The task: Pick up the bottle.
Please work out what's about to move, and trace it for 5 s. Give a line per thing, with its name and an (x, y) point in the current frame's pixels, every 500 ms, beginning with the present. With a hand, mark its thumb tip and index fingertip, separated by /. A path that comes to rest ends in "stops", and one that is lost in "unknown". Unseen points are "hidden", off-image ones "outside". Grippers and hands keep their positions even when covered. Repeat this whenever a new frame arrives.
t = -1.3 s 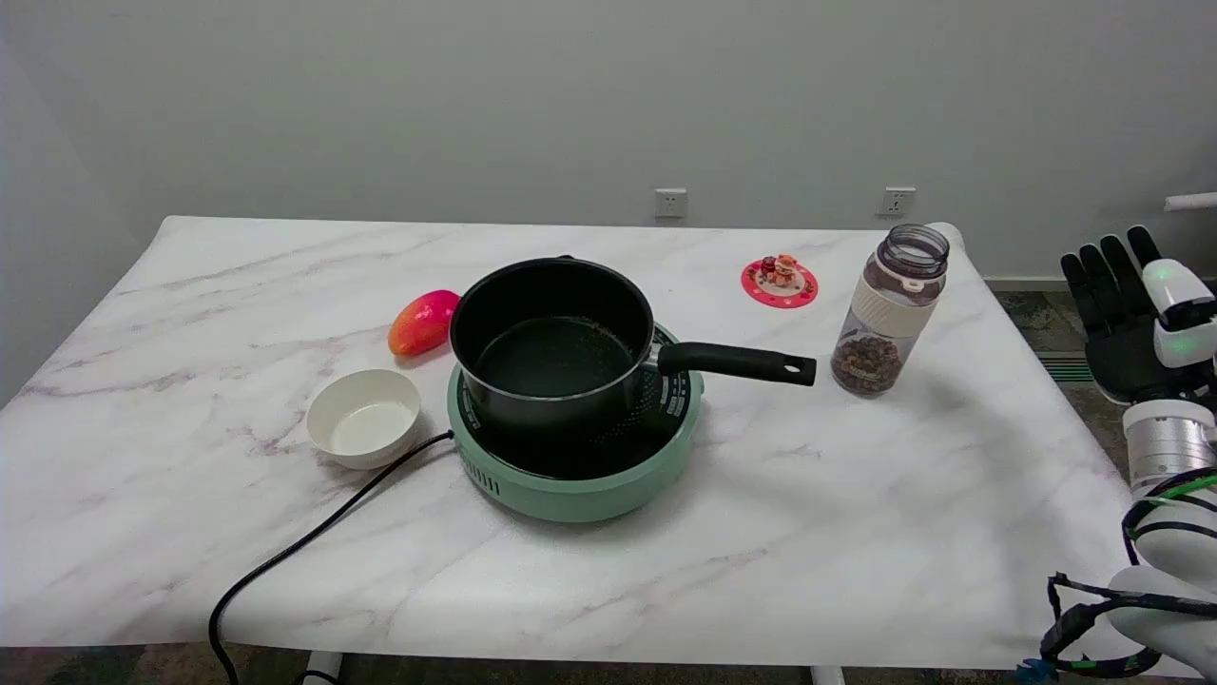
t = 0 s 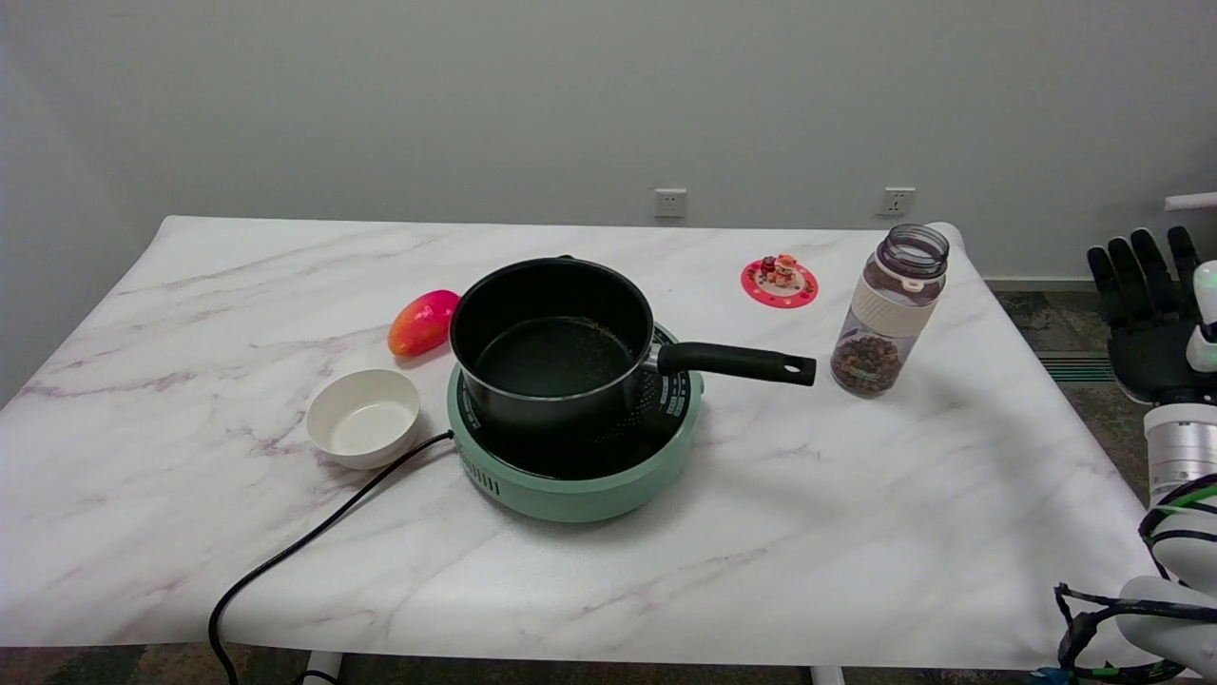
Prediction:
clear bottle with beige sleeve: (888, 312) (888, 312) (888, 312) (888, 312) (888, 312) (888, 312) (888, 312) (888, 311) (888, 307) (893, 294) (883, 241)
right robot hand: (1208, 274)/(1177, 230) (1097, 297)/(1072, 198) (1034, 369)/(1029, 234) (1007, 379)/(1004, 241) (972, 378)/(965, 239) (927, 364)/(916, 230) (895, 362)/(891, 231) (857, 346)/(874, 236) (840, 331)/(864, 253) (840, 322)/(863, 251) (830, 282)/(845, 205)

